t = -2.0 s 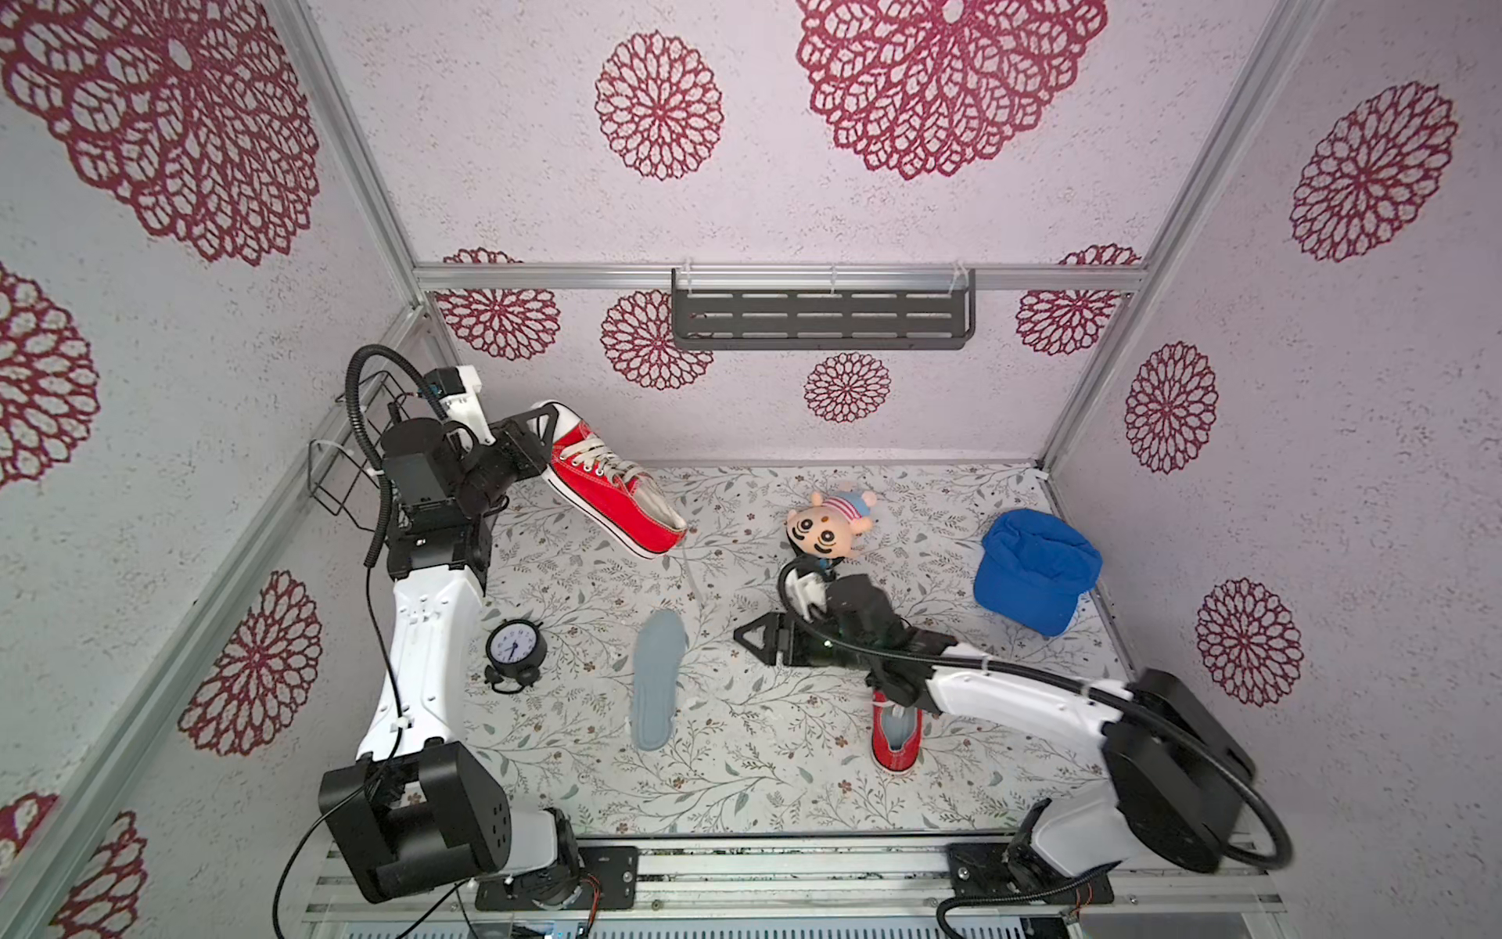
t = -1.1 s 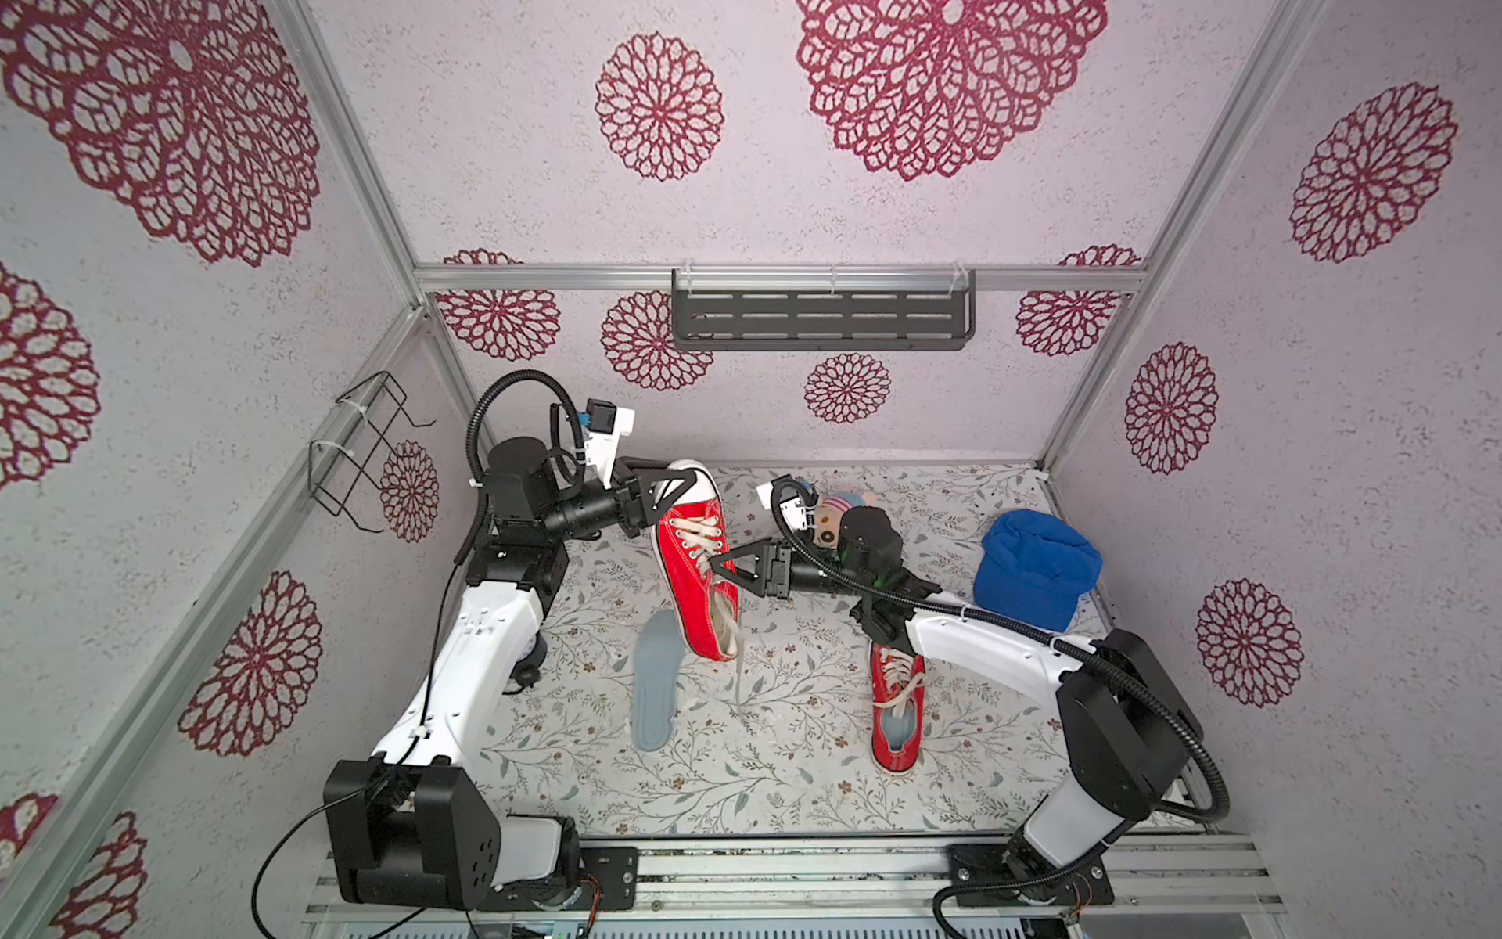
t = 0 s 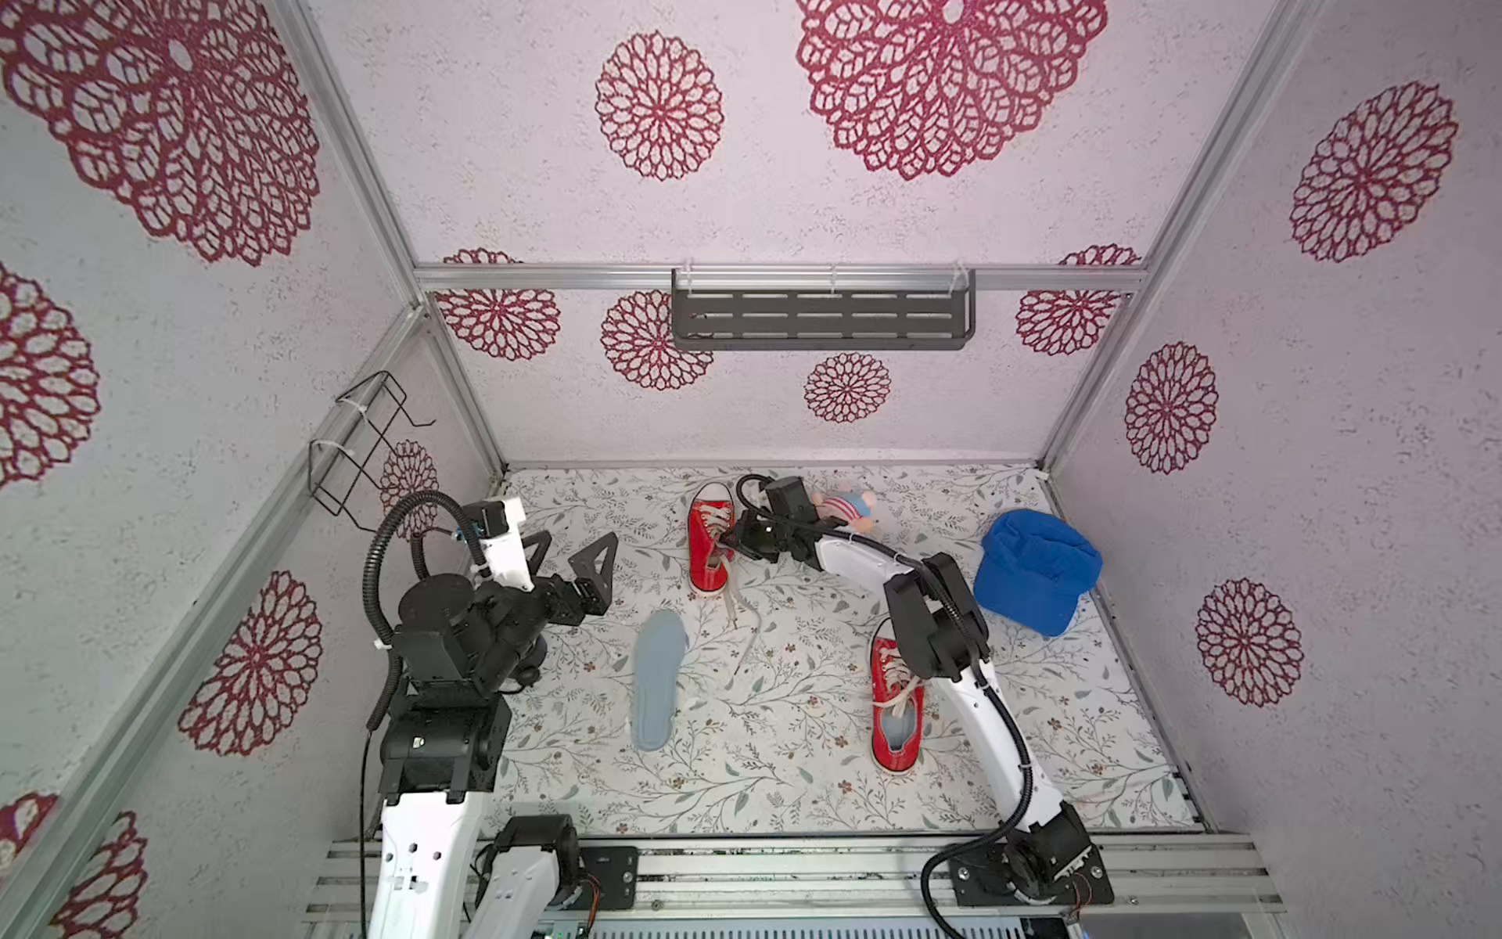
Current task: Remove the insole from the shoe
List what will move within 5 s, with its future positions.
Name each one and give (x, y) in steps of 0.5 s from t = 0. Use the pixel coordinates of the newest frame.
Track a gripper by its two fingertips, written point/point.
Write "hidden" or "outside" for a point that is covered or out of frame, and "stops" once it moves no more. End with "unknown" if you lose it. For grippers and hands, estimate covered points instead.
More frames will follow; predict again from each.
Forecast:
red sneaker with white laces: (897, 695) (897, 695) (897, 695) (897, 695) (891, 689) (869, 672) (813, 661) (780, 664) (783, 674) stops
blue-gray insole: (897, 700) (897, 700) (897, 700) (897, 700) (891, 694) (869, 677) (815, 665) (782, 668) (787, 679) stops
robot's left gripper: (551, 535)/(615, 538) (556, 549)/(618, 550) (641, 591)/(689, 590) (704, 576)/(749, 578) (705, 576)/(751, 577) (687, 564)/(735, 566) (722, 585)/(764, 586) (740, 585)/(771, 581) (762, 589)/(772, 589) (767, 600)/(777, 603) (770, 599)/(780, 602)
robot's right gripper: (720, 535)/(725, 537) (726, 517)/(755, 523) (841, 561)/(890, 558) (899, 699)/(942, 702) (902, 710)/(919, 712) (893, 687)/(896, 687) (813, 668)/(816, 667) (798, 668)/(801, 667) (810, 681)/(813, 680) (827, 670)/(856, 662) (814, 678)/(838, 674)

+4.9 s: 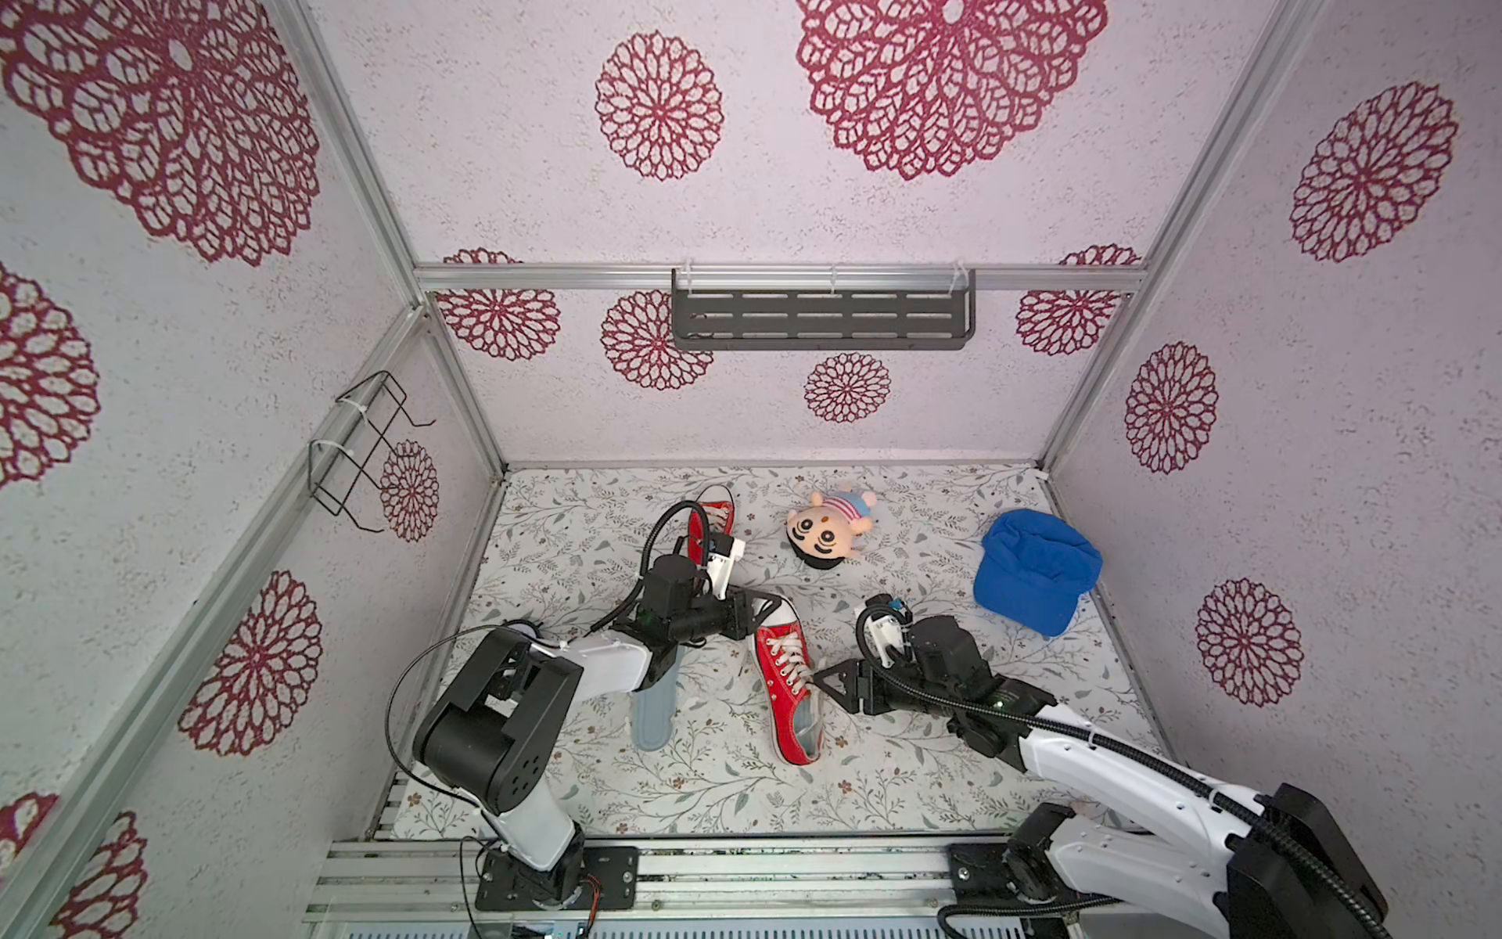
robot's left gripper: (770, 599)/(780, 602) (768, 599)/(779, 603) (766, 600)/(777, 603) (767, 600)/(778, 604) (764, 598)/(776, 602) (769, 597)/(780, 601) (766, 578)/(799, 593) (731, 560)/(761, 577) (751, 690)/(781, 703) (762, 701)/(776, 705) (766, 703)/(768, 703)
robot's right gripper: (815, 679)/(839, 676) (821, 676)/(839, 674) (808, 720)/(827, 722) (814, 722)/(820, 723) (864, 701)/(866, 701) (974, 654)/(976, 655) (904, 657)/(905, 658) (891, 628)/(920, 629) (799, 675)/(822, 659) (788, 677)/(808, 663) (830, 638)/(851, 628)

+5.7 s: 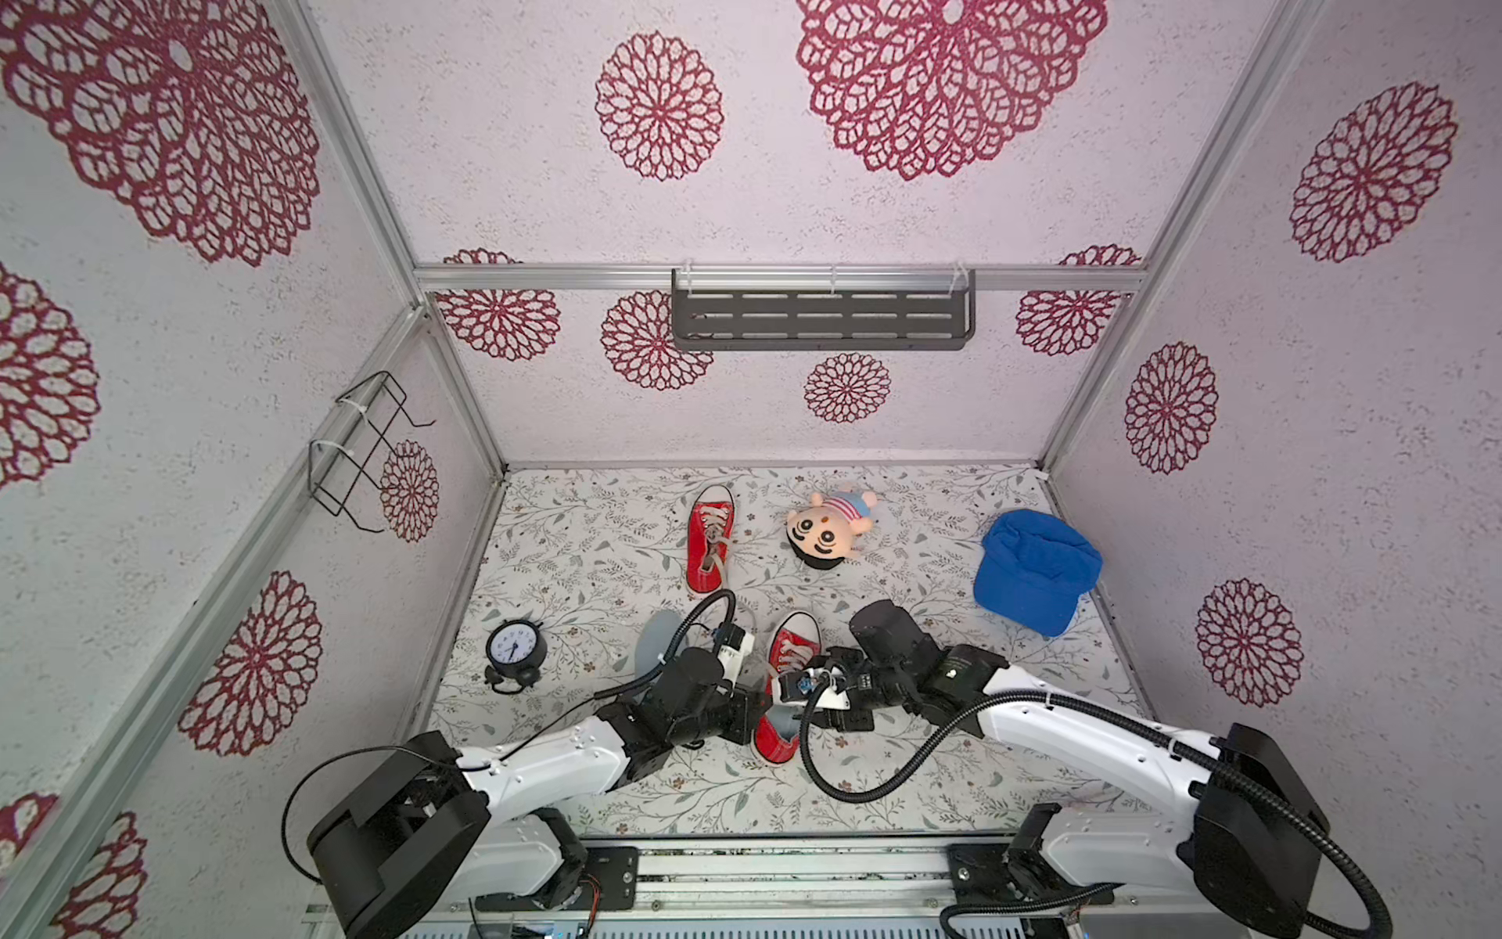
robot's left gripper: (770, 702)/(772, 703) (772, 702)/(774, 703) (770, 703)/(772, 704) (771, 702)/(773, 703) (765, 696)/(783, 702) (778, 681)/(794, 688) (785, 696)/(804, 704) (784, 699)/(796, 704) (794, 700)/(797, 701) (788, 688)/(790, 688) (751, 683)/(753, 684)
robot's right gripper: (796, 718)/(793, 684) (798, 720)/(790, 696) (795, 689)/(795, 687) (799, 628)/(800, 622) (809, 707)/(809, 676) (811, 714)/(827, 675) (814, 710)/(835, 674) (814, 709)/(836, 673) (814, 710)/(835, 673) (788, 715)/(812, 676) (815, 695)/(847, 673)

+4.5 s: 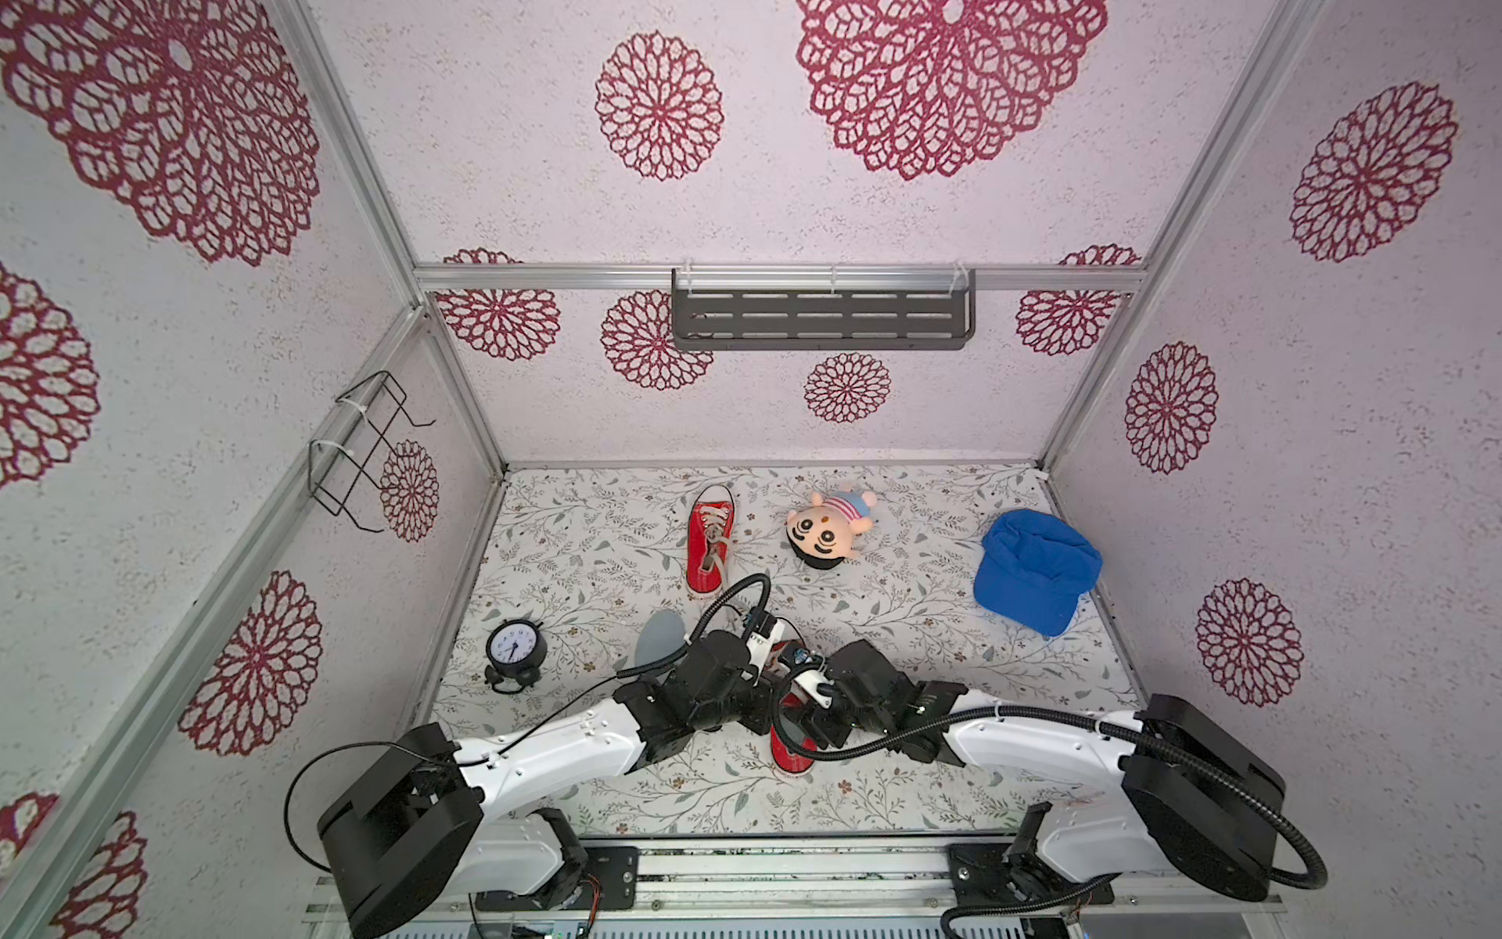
robot's left gripper: (788, 688)/(789, 688) (751, 683)/(753, 684) (763, 679)/(764, 679) (770, 682)/(771, 683) (753, 685)/(754, 686) (752, 687)/(754, 688) (756, 687)/(757, 687) (756, 691)/(757, 692) stops
robot's right gripper: (788, 715)/(812, 676) (815, 695)/(847, 673) (790, 718)/(820, 673) (771, 688)/(801, 647) (821, 652)/(859, 624) (864, 638)/(914, 619) (767, 678)/(809, 638) (767, 626)/(814, 594) (798, 602)/(848, 573) (759, 692)/(799, 655) (744, 692)/(773, 648)

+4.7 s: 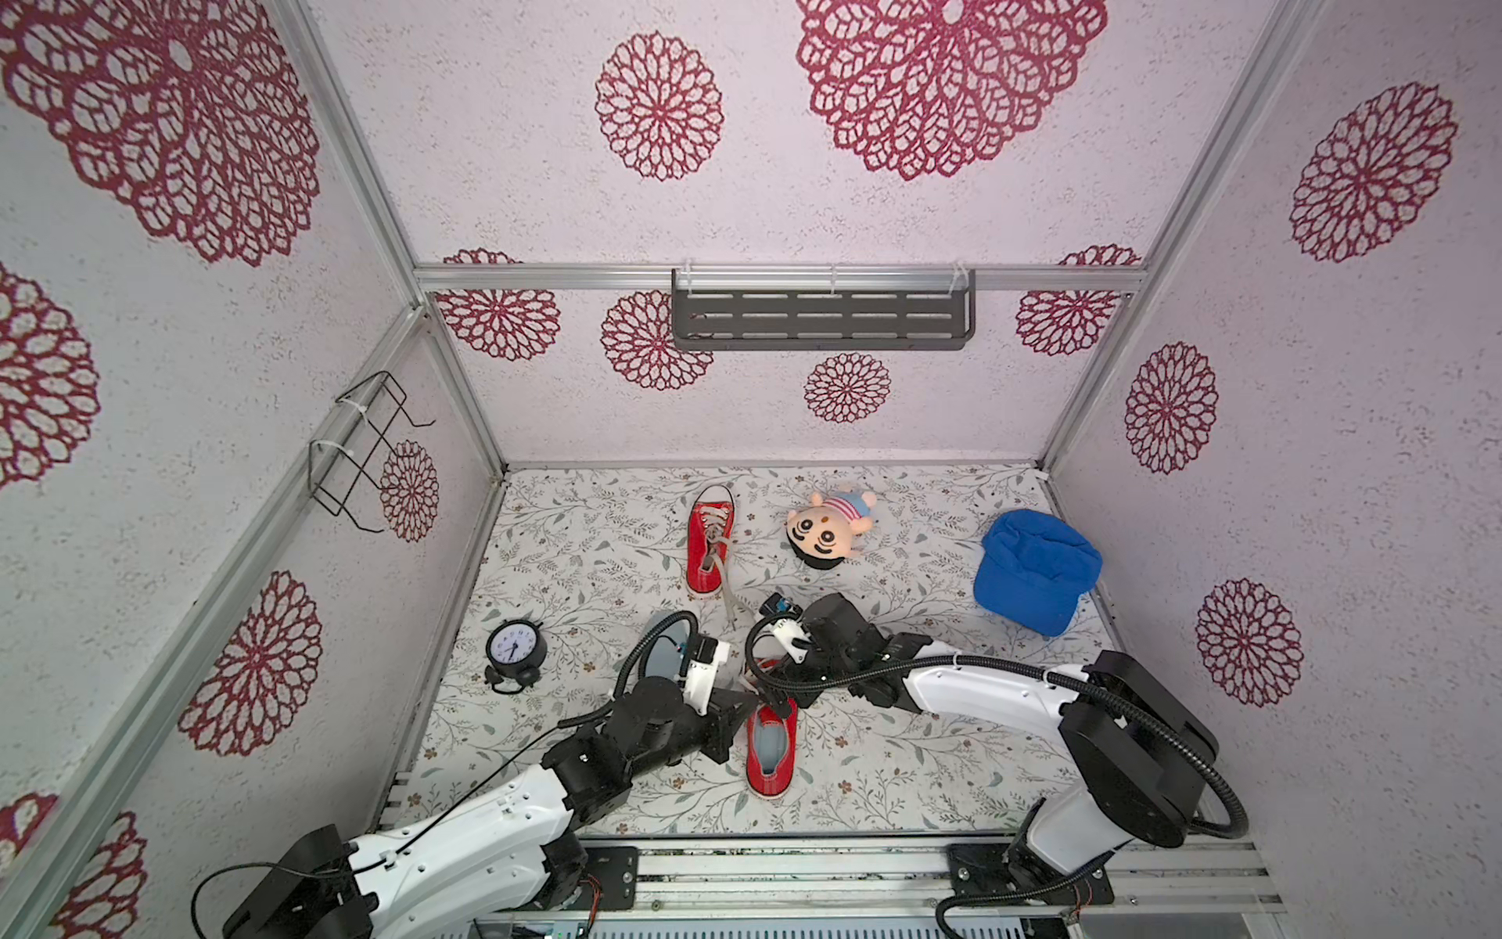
red sneaker with white laces: (770, 716) (771, 717) (764, 717) (758, 716) (758, 716) (758, 716) (759, 712) (782, 704) (799, 701) stops
robot's left gripper: (756, 701)/(758, 702) (756, 703)/(757, 704) (751, 702)/(752, 702) (723, 697)/(741, 703) (689, 719)/(723, 724) (708, 746)/(752, 753) (720, 738)/(734, 739) (717, 728)/(723, 727) (681, 684)/(724, 677) (721, 649)/(762, 628) (749, 639)/(765, 629)
robot's right gripper: (752, 690)/(789, 652) (747, 699)/(775, 654) (829, 655)/(873, 619) (804, 671)/(851, 642) (750, 732)/(796, 707) (764, 738)/(811, 715) (781, 738)/(824, 716) (800, 712)/(816, 704) (825, 709)/(828, 708) stops

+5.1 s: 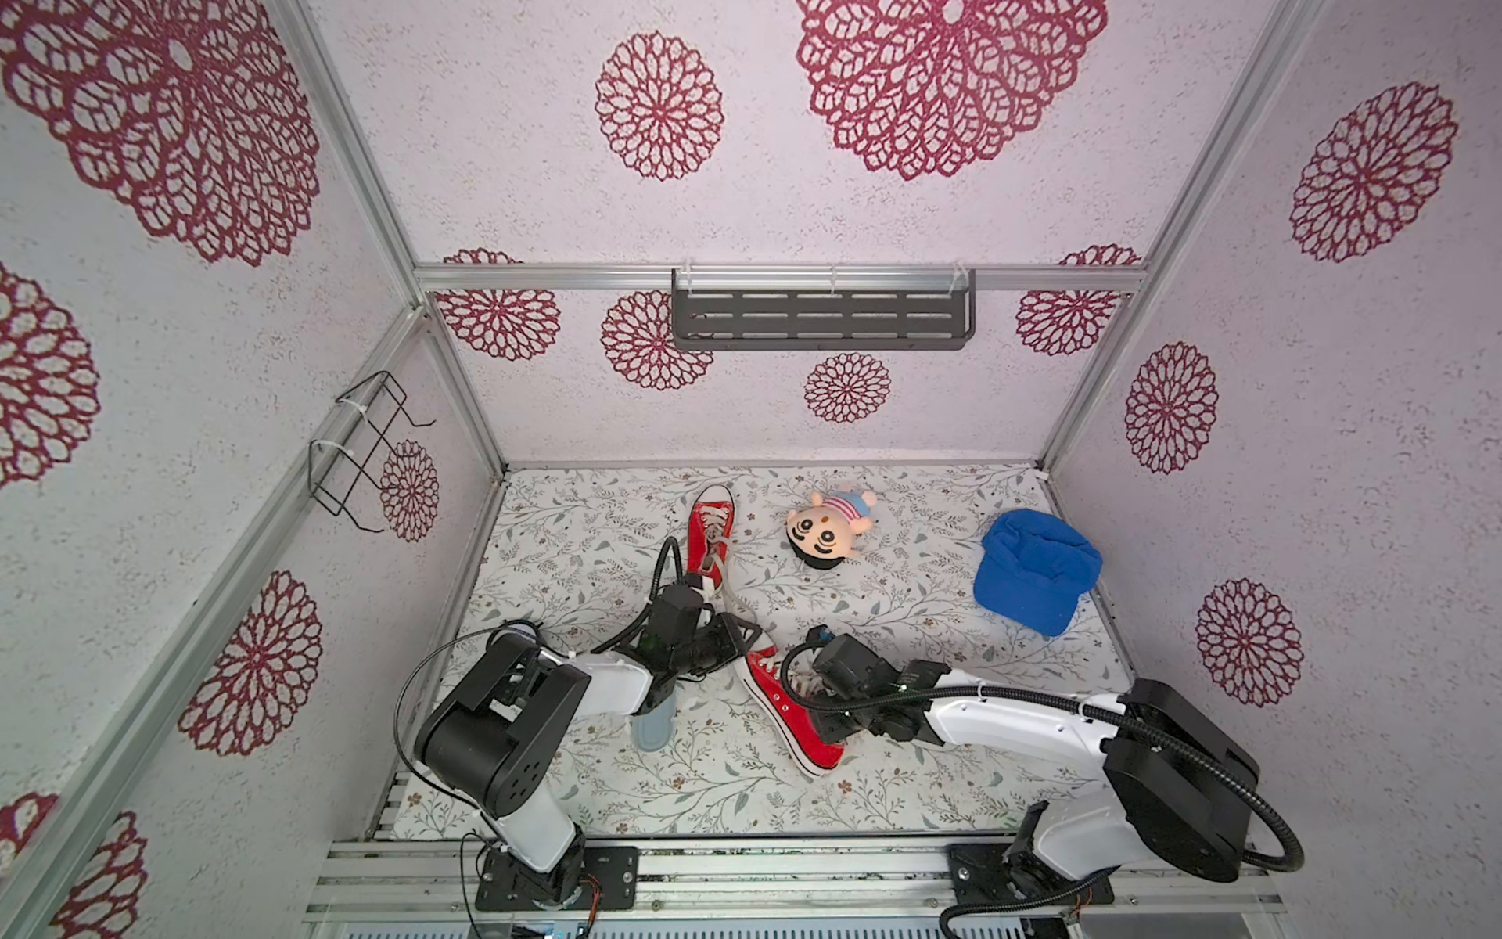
red sneaker with white laces: (793, 707) (786, 688) (781, 688) (779, 685) (780, 682) (781, 679) (778, 678) (779, 678) (789, 666) (786, 646) (720, 574)
blue-gray insole: hidden (791, 693) (786, 690) (784, 687) (784, 684) (784, 682) (782, 681) (783, 683) (794, 673) (794, 659) (817, 684)
robot's left gripper: (750, 638)/(761, 632) (760, 609)/(771, 611) (759, 604)/(770, 608) (759, 604)/(771, 610) (760, 604)/(771, 611) (761, 604)/(772, 612) (762, 606)/(774, 615) (764, 603)/(775, 612) (778, 600)/(790, 612) (767, 574)/(781, 588) (687, 495)/(705, 505)
robot's right gripper: (819, 711)/(822, 710) (842, 682)/(873, 671) (804, 736)/(811, 733) (782, 720)/(795, 716) (786, 712)/(804, 706) (788, 710)/(810, 704) (779, 710)/(798, 704) (783, 707)/(792, 703) (802, 697)/(804, 697) (826, 691)/(827, 691) (860, 724)/(862, 724)

